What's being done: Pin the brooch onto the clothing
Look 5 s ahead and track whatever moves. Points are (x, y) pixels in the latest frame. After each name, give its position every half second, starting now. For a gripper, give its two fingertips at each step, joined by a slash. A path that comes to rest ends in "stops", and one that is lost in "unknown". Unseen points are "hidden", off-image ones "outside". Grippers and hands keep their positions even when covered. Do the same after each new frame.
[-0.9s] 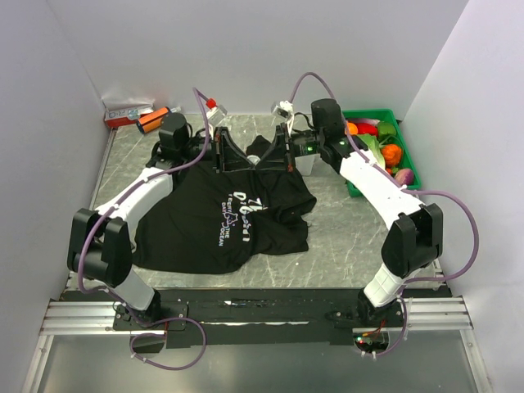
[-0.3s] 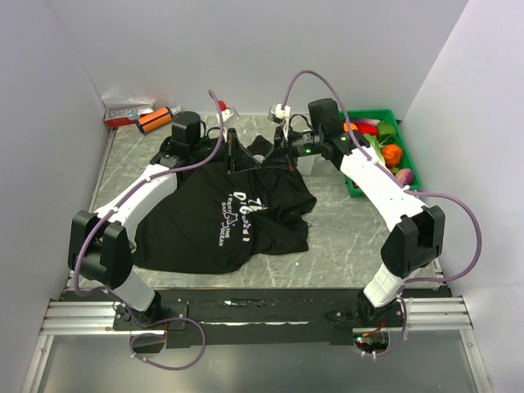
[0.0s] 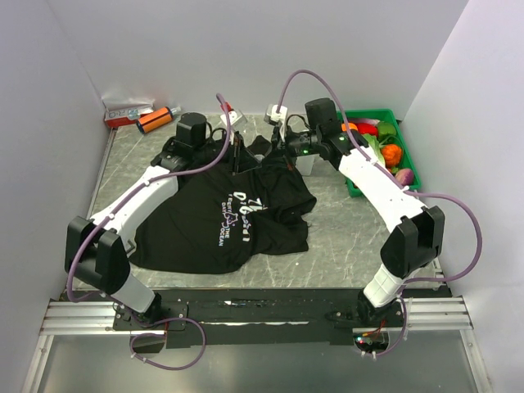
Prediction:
small round brooch: (259, 159) (249, 163) (244, 168) (243, 170) (242, 170) (242, 170) (243, 170) (244, 170) (243, 168) (243, 164) (235, 164)
robot's left gripper: (261, 163)/(262, 164) (254, 161)/(258, 169) (245, 168)/(247, 177) (240, 172)/(241, 178) (241, 171)/(242, 174) (243, 172)/(244, 176) (244, 172)/(245, 174) (245, 173)/(245, 173) (245, 171)/(245, 171) (246, 165)/(247, 166) (228, 153)/(236, 172)
robot's right gripper: (260, 163)/(260, 163) (253, 167)/(253, 167) (248, 173)/(248, 173) (248, 174)/(248, 174) (246, 175)/(246, 175) (246, 176)/(246, 176) (246, 175)/(246, 175) (245, 176)/(245, 176) (246, 174)/(246, 174) (247, 168)/(247, 168) (240, 167)/(240, 167)

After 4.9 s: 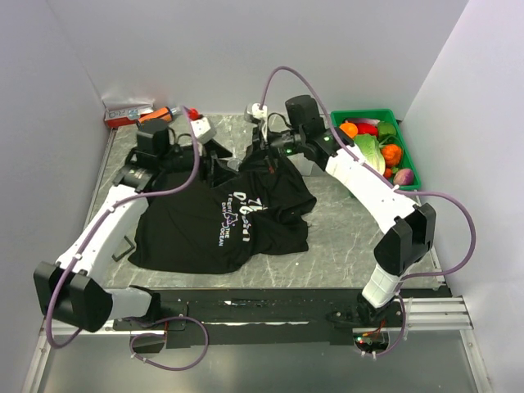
small round brooch: (234, 165) (237, 164) (235, 161) (230, 165) hidden hidden hidden hidden hidden (118, 247) (118, 247)
robot's left gripper: (232, 154)/(240, 173) (225, 152)/(230, 164) (232, 153)/(233, 157) (227, 161)/(227, 161) (157, 216)/(157, 216) (129, 233)/(129, 233) (124, 240)/(124, 240) (120, 240)/(120, 240) (118, 237)/(121, 240) (120, 242)/(126, 247) (134, 168)/(161, 182)
robot's right gripper: (239, 168)/(239, 168) (240, 167)/(240, 167) (238, 165)/(238, 165) (239, 167)/(240, 157) (254, 178)/(259, 164) (249, 169)/(256, 153) (251, 164)/(260, 148) (252, 167)/(261, 152) (252, 167)/(261, 152) (252, 167)/(261, 152) (273, 130)/(293, 118)

